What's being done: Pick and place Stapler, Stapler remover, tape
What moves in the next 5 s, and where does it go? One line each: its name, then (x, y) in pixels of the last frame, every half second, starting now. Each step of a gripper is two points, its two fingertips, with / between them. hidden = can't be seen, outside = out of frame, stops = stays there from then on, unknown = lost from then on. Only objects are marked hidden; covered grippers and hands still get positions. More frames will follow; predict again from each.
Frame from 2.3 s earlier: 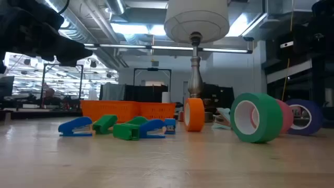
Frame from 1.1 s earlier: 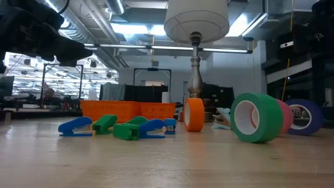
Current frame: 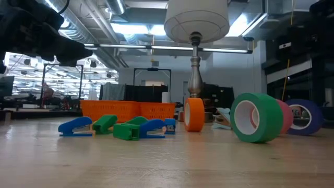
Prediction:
light blue staple remover: (223, 119) (223, 119) (223, 119) (223, 119) (223, 119) (223, 119) (223, 119) (223, 119) (223, 119) (222, 117) (213, 112)
right gripper: (275, 54)/(277, 55) (265, 43)/(268, 44) (256, 31)/(259, 32) (242, 36)/(250, 50) (235, 59)/(250, 70) (230, 83)/(254, 87) (223, 103)/(244, 102) (222, 111)/(239, 111) (223, 111)/(235, 112) (225, 110)/(233, 113) (207, 102)/(229, 116)

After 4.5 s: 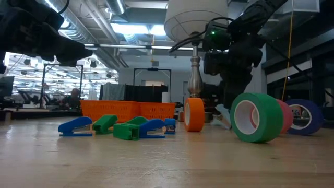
light blue staple remover: (222, 117) (213, 112) (184, 87) (161, 64) (159, 73) (163, 89) (165, 102) hidden hidden hidden hidden
right gripper: (225, 110)/(233, 113) (207, 102)/(229, 116) (188, 77)/(193, 78) (165, 57)/(167, 59) (163, 68)/(165, 69) (167, 86)/(169, 87) (169, 102)/(171, 102) (168, 106)/(170, 107) (167, 106)/(171, 106) (175, 89)/(179, 90) (187, 76)/(190, 77)

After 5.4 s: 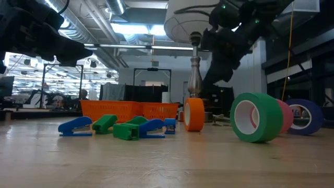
beige staple remover: hidden hidden hidden hidden hidden hidden hidden hidden (177, 98) (169, 82) (171, 84)
right gripper: (199, 91)/(205, 91) (197, 99)/(206, 100) (194, 107)/(203, 108) (194, 108)/(204, 109) (194, 105)/(203, 106) (195, 109)/(204, 110) (196, 109)/(201, 110) (192, 107)/(195, 108) (180, 93)/(183, 94) (172, 78)/(175, 80) (175, 80)/(177, 81)

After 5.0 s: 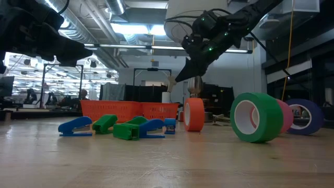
beige staple remover: (171, 84) (171, 92) (170, 101) hidden hidden hidden hidden hidden hidden hidden hidden
right gripper: (175, 80)/(177, 81) (174, 90)/(176, 90) (173, 99)/(175, 100) (172, 105)/(174, 105) (171, 105)/(175, 105) (167, 99)/(171, 100) (163, 93)/(168, 94) (172, 89)/(176, 91) (200, 91)/(204, 92) (227, 92)/(231, 93) (234, 102)/(240, 103)

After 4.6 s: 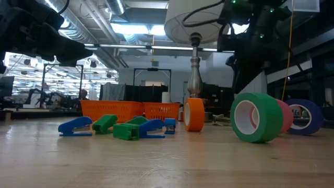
dark brown staple remover: hidden hidden hidden hidden hidden hidden (188, 85) (164, 71) (159, 82) hidden hidden
right gripper: (233, 92)/(237, 93) (235, 104)/(241, 105) (236, 109)/(242, 109) (237, 108)/(242, 109) (238, 108)/(242, 109) (229, 102)/(232, 103) (185, 74)/(188, 75) (166, 61)/(168, 62) (160, 74)/(162, 74) (158, 78)/(159, 68) (153, 81)/(156, 62)

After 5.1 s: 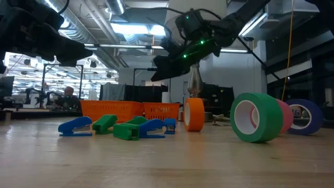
purple tape roll: (302, 117) (302, 117) (302, 117) (302, 117) (302, 117) (304, 117) (307, 117) (310, 117) stops
right gripper: (151, 80)/(154, 60) (149, 76)/(156, 44) (175, 87)/(180, 54) (204, 87)/(211, 57) (220, 98)/(230, 70) (222, 111)/(234, 83) (221, 114)/(232, 87) (220, 116)/(231, 90) (216, 115)/(229, 90) (215, 115)/(226, 95) (216, 116)/(219, 106)

